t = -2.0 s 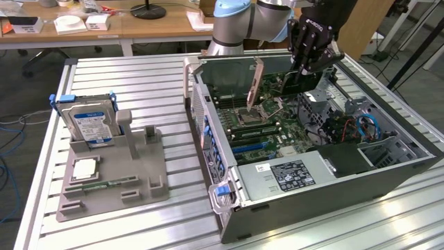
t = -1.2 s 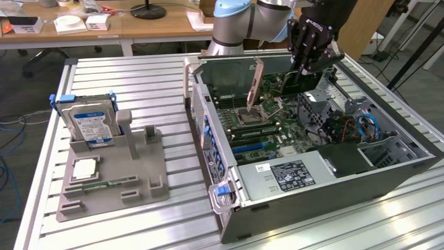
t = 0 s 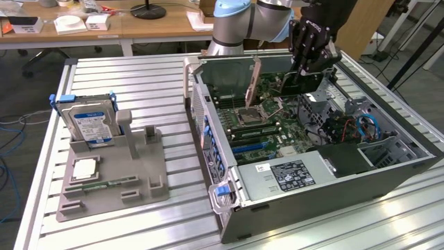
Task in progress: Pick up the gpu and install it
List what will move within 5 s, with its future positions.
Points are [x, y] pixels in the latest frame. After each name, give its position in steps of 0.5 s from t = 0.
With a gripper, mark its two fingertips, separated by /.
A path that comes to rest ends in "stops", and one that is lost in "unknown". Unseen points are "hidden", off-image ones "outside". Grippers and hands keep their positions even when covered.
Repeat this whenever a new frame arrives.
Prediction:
graphics card with metal bracket: [284, 85] [284, 85] [284, 85] [284, 86] [283, 87] [283, 89] [283, 90] [283, 92] [282, 94] [282, 96] [282, 98]
gripper: [294, 78]/[298, 83] [294, 78]/[298, 84] [294, 78]/[298, 84] [294, 79]/[298, 84] [294, 80]/[297, 85] [293, 81]/[297, 86] [293, 82]/[297, 88] [293, 84]/[296, 89] [292, 86]/[296, 92] [292, 88]/[296, 94] [292, 91]/[295, 96]

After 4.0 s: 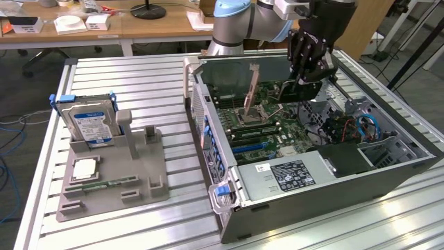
graphics card with metal bracket: [282, 94] [282, 96] [282, 98] [281, 100] [280, 102] [279, 105] [278, 107] [277, 110] [275, 113] [273, 116] [271, 118]
gripper: [292, 86]/[296, 92] [292, 88]/[296, 94] [292, 91]/[295, 96] [291, 93]/[295, 99] [290, 95]/[294, 101] [290, 98]/[293, 103] [289, 100]/[292, 105] [287, 102]/[291, 108] [285, 105]/[288, 111] [283, 109]/[286, 114] [281, 111]/[284, 117]

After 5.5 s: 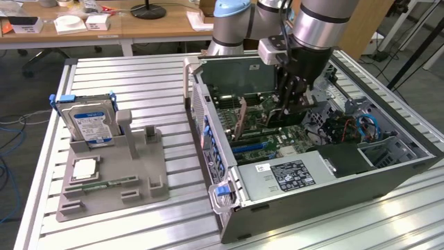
graphics card with metal bracket: [269, 120] [269, 120] [269, 120] [268, 121] [267, 122] [265, 124] [263, 126] [261, 127] [259, 128] [258, 130] [256, 131]
gripper: [279, 113]/[282, 119] [279, 114]/[282, 120] [279, 114]/[282, 120] [279, 114]/[282, 120] [277, 116]/[280, 121] [275, 118]/[278, 123] [273, 119]/[276, 125] [270, 121]/[273, 127] [268, 123]/[271, 129] [267, 125]/[269, 130] [266, 126]/[268, 132]

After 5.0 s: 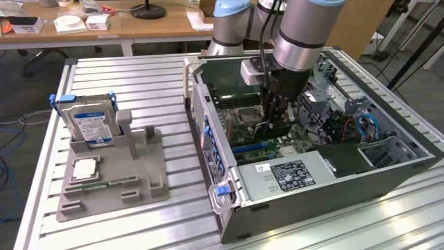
graphics card with metal bracket: [256, 131] [255, 132] [253, 133] [251, 134] [250, 135] [248, 136] [247, 137] stops
gripper: [266, 126]/[268, 132] [264, 128]/[267, 133] [262, 128]/[265, 134] [260, 129]/[263, 135] [258, 130]/[261, 135] [257, 131]/[260, 136] [256, 132]/[258, 137] stops

